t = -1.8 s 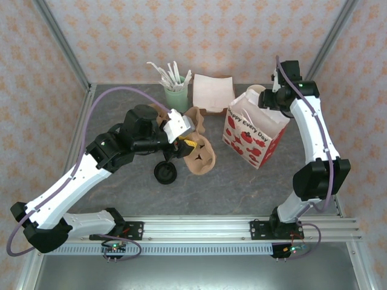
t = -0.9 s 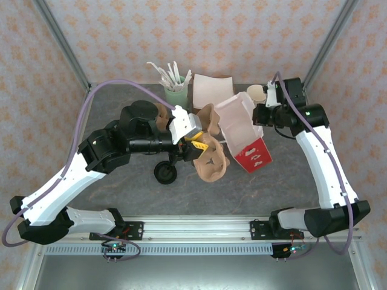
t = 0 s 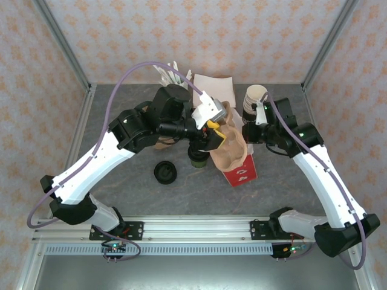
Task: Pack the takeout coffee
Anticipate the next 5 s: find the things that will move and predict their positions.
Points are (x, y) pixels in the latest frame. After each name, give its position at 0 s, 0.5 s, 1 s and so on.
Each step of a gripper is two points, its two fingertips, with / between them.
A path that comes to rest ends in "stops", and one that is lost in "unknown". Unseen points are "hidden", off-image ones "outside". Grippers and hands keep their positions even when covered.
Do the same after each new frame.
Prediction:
red and white paper bag: (232, 146) (229, 153) (229, 159) (227, 160) (225, 161) (224, 163) (225, 163) (224, 165) (224, 167) stops
brown pulp cup carrier: (227, 138) (226, 140) (226, 149) (224, 151) (222, 149) (219, 151) (219, 153) (220, 155) (223, 158) (225, 160) (226, 161)
green coffee cup with black lid: (198, 156) (196, 156) (193, 157) (191, 158) stops
robot's left gripper: (220, 129)/(225, 138) (219, 130)/(224, 136) (220, 143)/(225, 148) (220, 149)/(224, 154) (215, 144)/(219, 147) (213, 146)/(217, 150) (213, 146)/(218, 151) (213, 148)/(218, 153) (217, 148)/(221, 154) (219, 152)/(223, 159) (221, 152)/(224, 159)
robot's right gripper: (244, 131)/(244, 131) (241, 137)/(241, 137) (241, 142)/(241, 142) (239, 144)/(239, 144) (237, 147)/(237, 147) (234, 150)/(234, 150) (234, 150)/(234, 150) (236, 146)/(236, 146) (236, 147)/(236, 147) (238, 149)/(238, 149) (241, 150)/(242, 150)

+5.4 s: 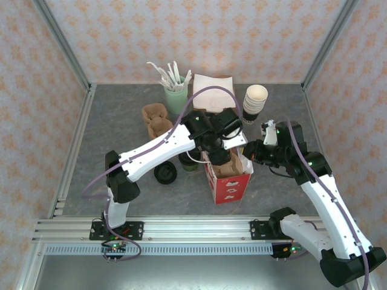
robot's right gripper: (242, 150)/(242, 150) (240, 150)/(241, 150) (238, 145)/(239, 145) (240, 143)/(243, 144) (241, 144)/(247, 146) (243, 146)/(245, 147) (246, 144)/(246, 144) (247, 145)/(247, 145) (246, 146)/(250, 146) (247, 148)/(253, 148) (248, 151)/(252, 151)

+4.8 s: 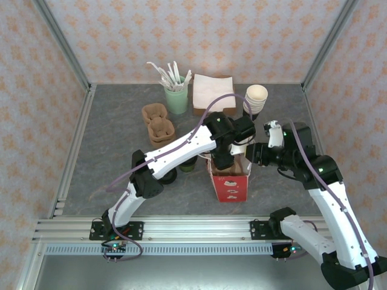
red and white paper bag: (230, 169) (231, 169) (233, 170) (235, 170) stops
brown pulp cup carrier: (229, 165) (230, 166) (231, 168) (232, 169) (235, 170) (236, 171) (237, 172) (238, 172) (237, 172) (237, 171) (236, 168)
robot's left gripper: (219, 157)/(223, 165) (219, 160)/(222, 168) (218, 161)/(221, 169) (219, 164)/(222, 173) (223, 168)/(225, 176) (227, 168)/(229, 177) (230, 169)/(231, 178) (232, 170)/(233, 180) (232, 165)/(234, 182) (228, 160)/(231, 182) (223, 154)/(226, 177)
robot's right gripper: (246, 150)/(253, 150) (251, 153)/(251, 153) (249, 154)/(249, 154) (249, 155)/(249, 155) (251, 156)/(251, 156) (255, 156)/(255, 156) (255, 155)/(255, 155) (255, 156)/(255, 156) (255, 154)/(255, 154) (253, 152)/(253, 152) (253, 149)/(253, 149)

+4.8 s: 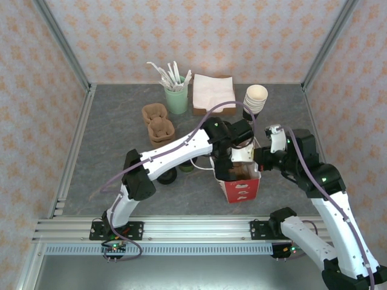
red and white paper bag: (236, 170) (238, 167) (234, 161) (231, 154) (227, 147) (226, 145) (228, 144) (227, 147) (223, 152) stops
brown pulp cup carrier: (236, 171) (235, 164) (231, 160) (227, 156) (224, 152) (223, 150) (226, 147) (226, 149) (220, 156) stops
robot's left gripper: (225, 157)/(228, 180) (226, 140)/(232, 166) (206, 111)/(222, 137) (166, 109)/(191, 122) (136, 131)/(162, 133) (109, 167)/(131, 159) (105, 167)/(130, 159) (114, 157)/(139, 153) (131, 138)/(157, 135) (159, 141)/(185, 140) (168, 152)/(193, 150)
robot's right gripper: (253, 151)/(253, 151) (252, 149)/(252, 149) (246, 139)/(246, 139) (241, 133)/(251, 136) (247, 125)/(262, 131) (241, 128)/(249, 131) (240, 122)/(242, 122) (237, 124)/(238, 125) (231, 133)/(238, 136) (238, 132)/(246, 135) (239, 137)/(247, 140)

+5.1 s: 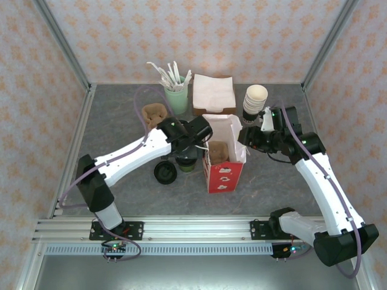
red and white paper bag: (223, 153) (225, 152) (225, 152) (225, 152) (225, 152) (224, 152) (224, 152) (224, 152) (217, 153) (214, 153) (212, 153)
green coffee cup with black lid: (186, 159) (186, 159) (186, 159) (186, 159) (186, 159) (186, 159) (184, 157) (175, 145) (177, 125) (188, 120) (200, 120)
robot's left gripper: (170, 153)/(195, 152) (175, 152)/(196, 151) (177, 155)/(196, 154) (176, 156)/(196, 155) (178, 157)/(196, 155) (178, 157)/(194, 156) (177, 156)/(192, 155) (164, 142)/(182, 139) (158, 123)/(176, 118) (160, 118)/(178, 113) (181, 119)/(200, 117)
robot's right gripper: (239, 137)/(247, 140) (239, 138)/(246, 141) (239, 138)/(246, 141) (239, 138)/(246, 141) (238, 138)/(246, 141) (238, 138)/(245, 141) (239, 138)/(245, 140) (240, 139)/(243, 140) (235, 140)/(236, 140) (231, 139)/(231, 139) (227, 138)/(227, 138)

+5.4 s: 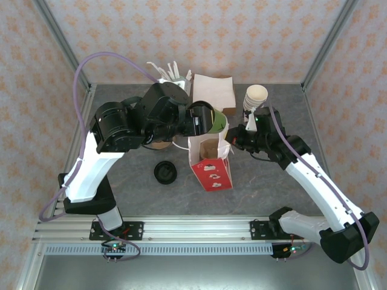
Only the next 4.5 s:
red and white paper bag: (210, 152) (208, 152) (202, 160) (203, 160) (204, 160) (204, 159) (205, 162) (205, 163) (207, 160) (206, 164)
brown pulp cup carrier: (210, 156) (209, 156) (202, 164) (202, 164) (203, 164) (203, 164) (203, 166) (203, 167) (205, 164) (204, 168)
green coffee cup with black lid: (210, 119) (206, 127) (195, 134) (196, 137) (197, 140) (198, 143) (203, 143) (206, 144) (207, 148) (208, 152)
robot's left gripper: (189, 118)/(207, 116) (191, 125)/(209, 125) (183, 128)/(200, 128) (188, 132)/(205, 133) (190, 132)/(206, 133) (188, 134)/(204, 135) (191, 139)/(207, 141) (198, 134)/(214, 136) (198, 141)/(215, 141) (199, 144)/(215, 144)
robot's right gripper: (225, 136)/(225, 136) (222, 138)/(222, 138) (215, 143)/(217, 144) (219, 128)/(227, 132) (212, 121)/(219, 124) (218, 131)/(219, 132) (223, 142)/(223, 142) (224, 139)/(224, 139) (225, 136)/(225, 136) (227, 141)/(227, 141)

